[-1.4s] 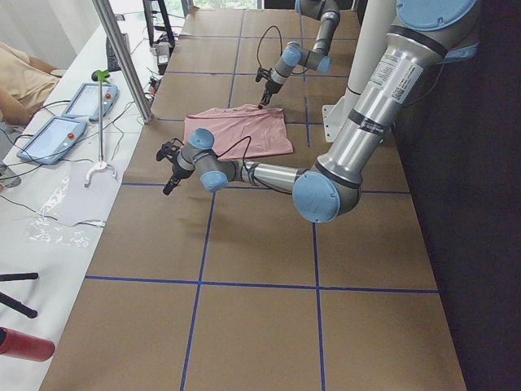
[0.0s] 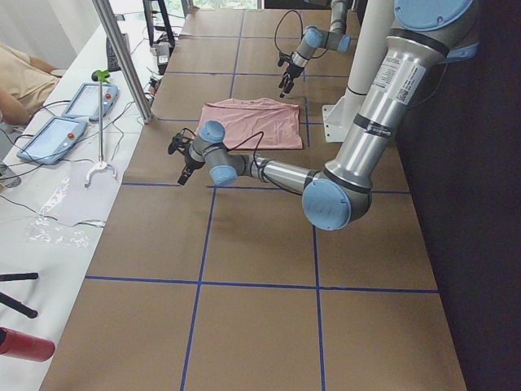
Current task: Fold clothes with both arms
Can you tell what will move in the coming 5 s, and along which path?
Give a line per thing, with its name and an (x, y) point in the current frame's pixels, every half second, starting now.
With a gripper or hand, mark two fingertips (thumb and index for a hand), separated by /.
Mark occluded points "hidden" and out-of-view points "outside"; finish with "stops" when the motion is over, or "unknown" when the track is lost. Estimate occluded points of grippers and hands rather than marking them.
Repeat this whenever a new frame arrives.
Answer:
robot's left gripper: (183, 182)/(192, 166) (236, 165)/(240, 146) (280, 153)/(277, 134) (293, 146)/(288, 135) (297, 149)/(293, 139) (299, 150)/(295, 139) (303, 150)/(298, 140) (302, 147)/(298, 138) (301, 148)/(297, 138) (302, 150)/(298, 141) (300, 146)/(299, 144)

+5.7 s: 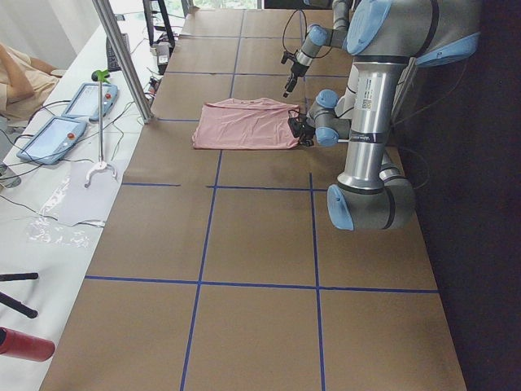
pink shirt: (247, 125) (247, 125) (247, 125) (247, 125) (247, 125) (247, 125) (248, 124) (253, 122) (258, 120) stops
robot's left gripper: (299, 144)/(299, 144) (299, 143)/(299, 143) (299, 142)/(299, 142) (299, 142)/(299, 142) (299, 142)/(299, 142) (299, 142)/(299, 142) (299, 142)/(299, 142) (299, 142)/(299, 142) (300, 132)/(300, 132) (311, 106)/(311, 105) (305, 102)/(304, 101)
robot's right gripper: (284, 97)/(286, 89) (288, 105)/(292, 98) (291, 109)/(294, 101) (291, 112)/(294, 105) (291, 114)/(294, 107) (291, 113)/(293, 108) (289, 112)/(291, 109) (290, 111)/(290, 110) (290, 104)/(290, 103) (299, 77)/(299, 77) (296, 75)/(297, 75)

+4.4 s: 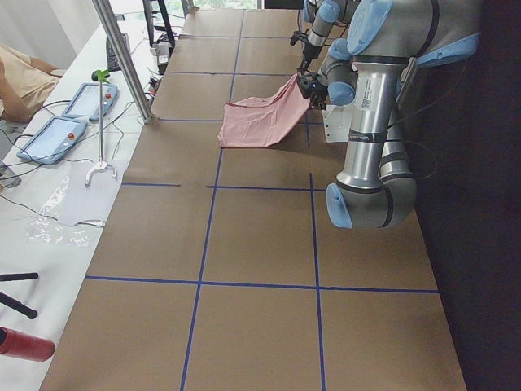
person's hand: outside outside outside outside outside outside outside outside outside (14, 56)/(20, 59) (41, 68)/(46, 71)
robot's left gripper: (309, 109)/(309, 109) (309, 102)/(309, 101) (279, 105)/(279, 105) (254, 119)/(254, 119) (242, 132)/(242, 132) (240, 136)/(240, 135) (241, 135)/(241, 126) (240, 140)/(245, 124) (218, 173)/(231, 158) (207, 232)/(224, 212) (226, 283)/(238, 256)
robot's right gripper: (298, 80)/(298, 80) (299, 76)/(299, 75) (278, 79)/(278, 78) (255, 91)/(255, 91) (244, 102)/(244, 101) (242, 104)/(243, 103) (240, 103)/(242, 97) (243, 73)/(243, 64) (244, 35)/(241, 27) (255, 14)/(252, 7) (273, 13)/(272, 6)

